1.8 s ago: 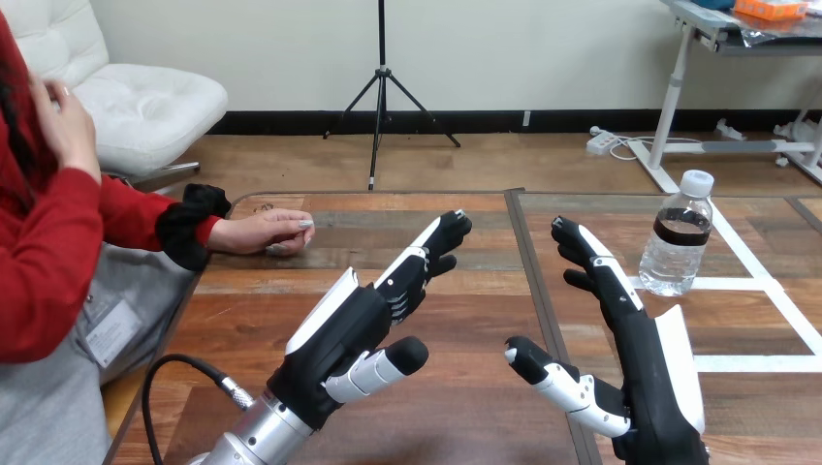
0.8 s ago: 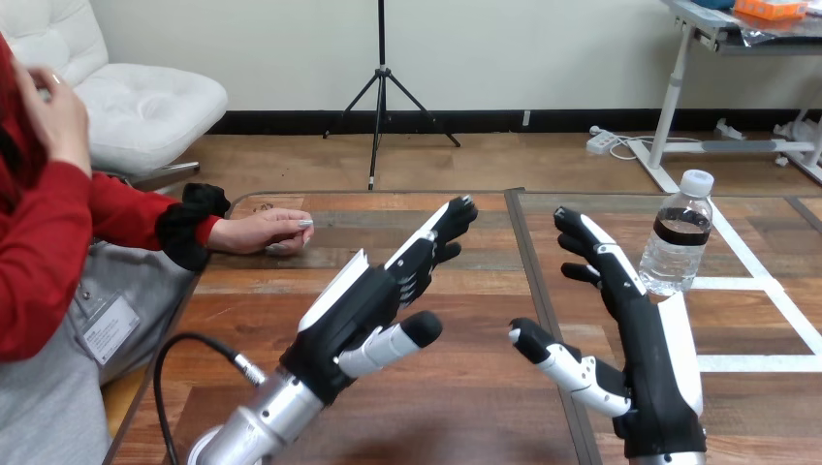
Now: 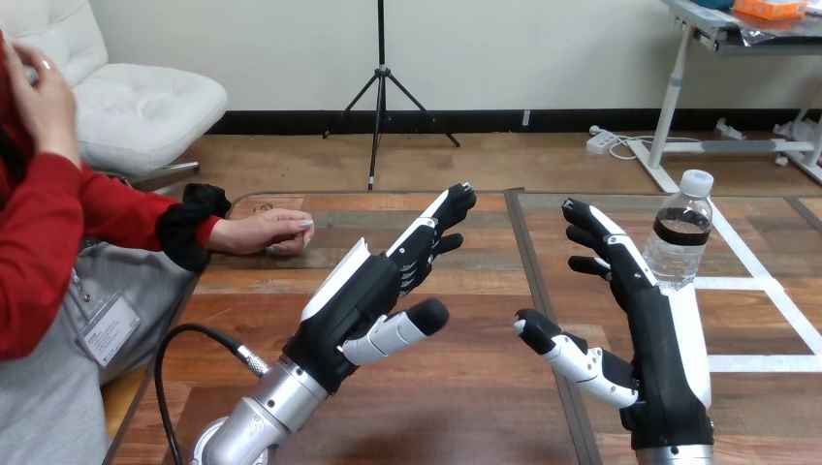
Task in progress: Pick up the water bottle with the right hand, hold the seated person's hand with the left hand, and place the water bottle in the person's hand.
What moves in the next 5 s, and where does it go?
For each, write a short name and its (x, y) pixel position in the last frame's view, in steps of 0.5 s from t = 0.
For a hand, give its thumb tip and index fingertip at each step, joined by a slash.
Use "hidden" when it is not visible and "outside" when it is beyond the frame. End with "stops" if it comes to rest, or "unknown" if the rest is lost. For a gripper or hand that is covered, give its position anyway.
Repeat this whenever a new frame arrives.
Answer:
left robot hand: (442, 311)/(469, 188) (453, 313)/(461, 180) (459, 316)/(457, 173) (458, 317)/(457, 174) (457, 317)/(458, 175) (456, 316)/(458, 175) (455, 315)/(458, 175) (456, 317)/(459, 176) (458, 319)/(460, 178) stops
right robot hand: (520, 317)/(568, 204) (530, 313)/(590, 204) (569, 295)/(645, 193) (592, 287)/(670, 186) (615, 276)/(696, 178) (637, 255)/(724, 163) (657, 239)/(751, 152) (673, 225)/(777, 140) (690, 206)/(797, 116) (699, 179)/(797, 88) (695, 155)/(783, 64)
human hand on the left: (6, 45)/(18, 49) (15, 59)/(32, 67) (6, 50)/(19, 54) (5, 44)/(17, 47) (7, 46)/(20, 49) (12, 56)/(26, 60) (8, 48)/(22, 51) (12, 57)/(30, 65) (23, 62)/(40, 67) (131, 130)/(156, 131) (276, 209)/(308, 206)
human hand on the right: (311, 222)/(307, 232) (312, 221)/(308, 231) (311, 221)/(307, 231) (311, 221)/(307, 231) (310, 221)/(307, 231) (310, 220)/(306, 231) (309, 219)/(306, 231) (307, 218)/(305, 230) (304, 218)/(303, 228) (280, 219)/(285, 228) (205, 241)/(212, 256)

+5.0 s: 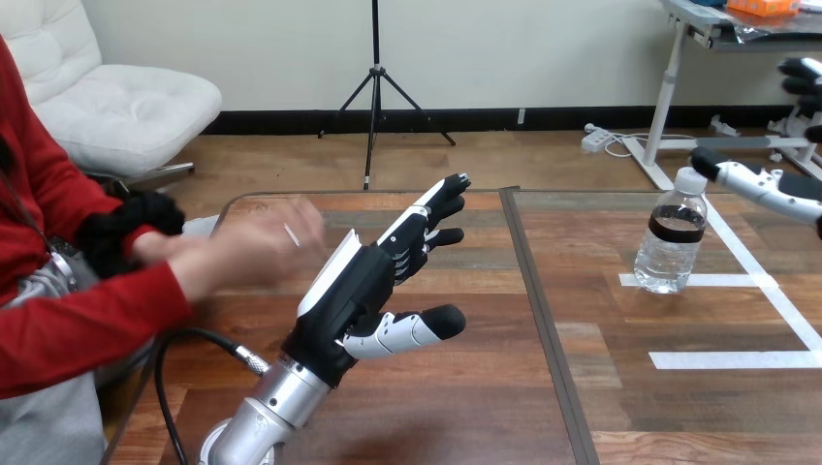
left robot hand: (461, 319)/(466, 177) (464, 321)/(471, 177) (462, 325)/(469, 181) (460, 331)/(474, 192) (455, 340)/(477, 202) (448, 352)/(478, 208) (446, 363)/(481, 215) (443, 371)/(483, 223) (440, 375)/(483, 231) (439, 378)/(483, 238) (439, 379)/(483, 240)
right robot hand: (695, 155)/(783, 64) (670, 177)/(745, 90) (658, 193)/(723, 118) (654, 199)/(718, 130) (651, 207)/(714, 143) (651, 220)/(715, 159) (655, 239)/(717, 179) (656, 259)/(712, 199) (660, 276)/(707, 217) (665, 289)/(704, 230) (668, 290)/(710, 235)
human hand on the left: (276, 209)/(308, 206) (321, 283)/(344, 301) (313, 302)/(337, 316) (312, 295)/(333, 310) (308, 292)/(329, 306) (303, 303)/(325, 316) stops
human hand on the right: (205, 241)/(212, 256) (209, 280)/(218, 285) (236, 275)/(244, 285) (235, 280)/(248, 279) (234, 279)/(257, 271) (274, 247)/(289, 250) (314, 225)/(313, 238) (322, 227)/(318, 239) stops

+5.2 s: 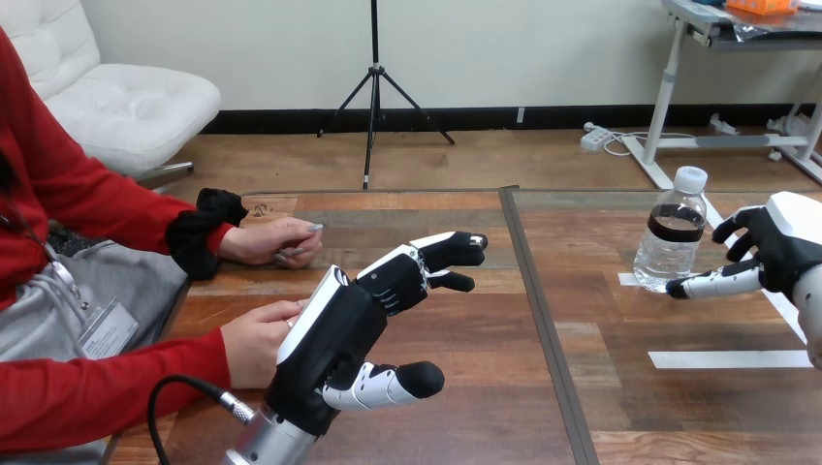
right robot hand: (669, 288)/(714, 235) (667, 267)/(726, 216) (670, 239)/(737, 189) (673, 235)/(742, 184) (672, 236)/(743, 180) (668, 235)/(738, 175) (654, 225)/(723, 164) (634, 212)/(702, 149) (615, 198)/(682, 134) (610, 198)/(676, 131) (608, 204)/(669, 136)

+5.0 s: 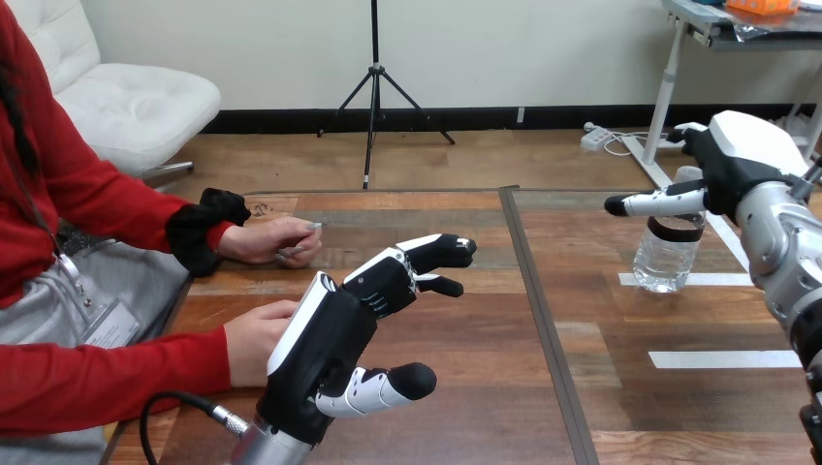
clear water bottle with black band: (673, 236) (667, 241) (660, 246) (654, 250) (649, 253) (644, 256) (636, 254) stops
left robot hand: (430, 379)/(471, 244) (424, 379)/(465, 243) (418, 380)/(459, 242) (413, 380)/(453, 242) (410, 381)/(452, 242) (407, 381)/(451, 243) (407, 382)/(452, 244) (408, 383)/(453, 244) (407, 383)/(453, 244) (406, 380)/(452, 243) (405, 374)/(451, 237)
right robot hand: (608, 204)/(669, 136) (607, 206)/(659, 141) (606, 208)/(649, 145) (605, 210)/(640, 150) (606, 212)/(635, 152) (606, 214)/(630, 155) (592, 210)/(618, 153) (579, 203)/(612, 147) (578, 190)/(621, 137) (592, 156)/(643, 113) (611, 119)/(664, 90)

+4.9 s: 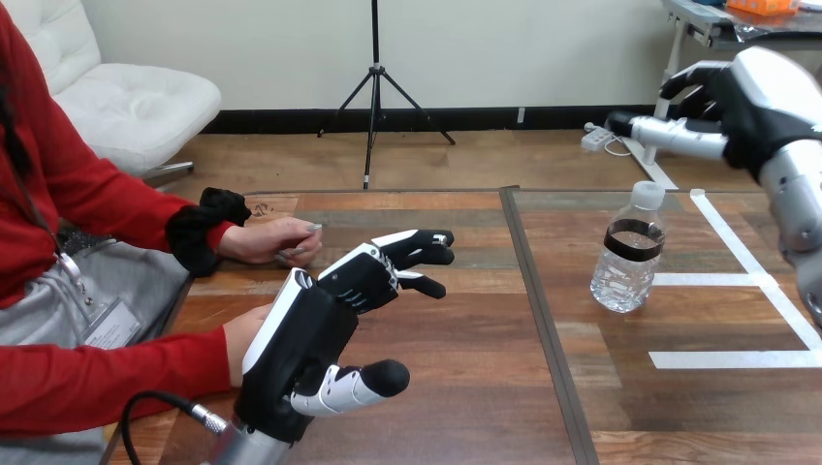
left robot hand: (405, 375)/(450, 238) (408, 370)/(454, 234) (412, 369)/(461, 234) (415, 373)/(465, 236) (414, 371)/(464, 236) (412, 372)/(461, 236) (410, 376)/(457, 241) (408, 381)/(455, 246) (406, 384)/(453, 249) (401, 386)/(446, 249) (392, 389)/(435, 248)
right robot hand: (609, 122)/(663, 91) (618, 105)/(670, 87) (626, 107)/(679, 84) (638, 151)/(697, 103) (645, 211)/(709, 161) (625, 245)/(686, 200) (611, 256)/(671, 212) (599, 263)/(661, 217) (595, 267)/(656, 221) (594, 277)/(651, 228) (592, 290)/(645, 237)

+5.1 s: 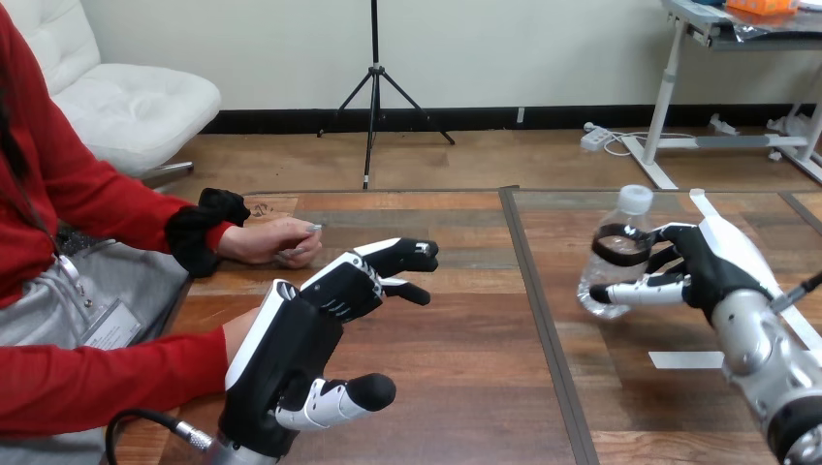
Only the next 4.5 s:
clear water bottle with black band: (616, 257) (605, 264) (597, 266) (591, 267) stops
left robot hand: (390, 389)/(433, 248) (381, 389)/(426, 253) (375, 391)/(421, 257) (366, 392)/(413, 259) (359, 396)/(405, 265) (356, 397)/(403, 267) (358, 398)/(405, 269) (358, 398)/(406, 269) (356, 395)/(403, 267) (349, 394)/(398, 266)
right robot hand: (592, 293)/(643, 239) (589, 297)/(631, 245) (581, 292)/(624, 245) (573, 283)/(618, 241) (571, 277)/(611, 243) (571, 279)/(614, 247) (565, 286)/(613, 251) (555, 289)/(612, 252) (541, 283)/(612, 247) (534, 277)/(611, 245)

